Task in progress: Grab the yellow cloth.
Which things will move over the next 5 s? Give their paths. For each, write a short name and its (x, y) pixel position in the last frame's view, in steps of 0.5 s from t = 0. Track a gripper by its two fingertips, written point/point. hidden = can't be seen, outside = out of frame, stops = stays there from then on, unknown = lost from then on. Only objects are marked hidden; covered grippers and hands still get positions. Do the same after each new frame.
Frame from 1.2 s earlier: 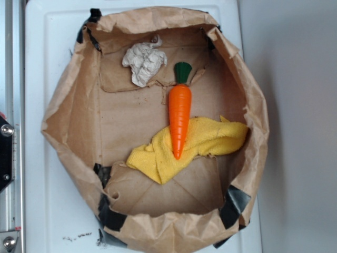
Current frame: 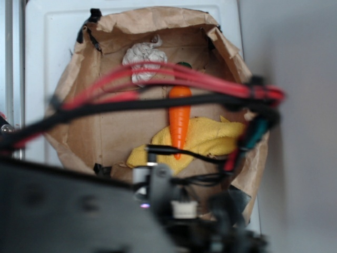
robot gripper: outside outside (118, 71)/(113, 140) (146, 80)/(140, 148) (151, 92)/(145, 157) (111, 98)/(106, 159) (64, 103)/(65, 165) (74, 107)/(76, 173) (122, 112)/(117, 175) (171, 120)/(160, 174) (194, 134)/(187, 167)

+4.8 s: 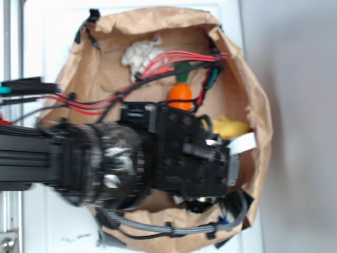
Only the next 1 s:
yellow cloth: (186, 145) (199, 146) (200, 147)
robot gripper: (187, 125)/(176, 174) (201, 144)/(198, 159) (201, 146)/(199, 157)

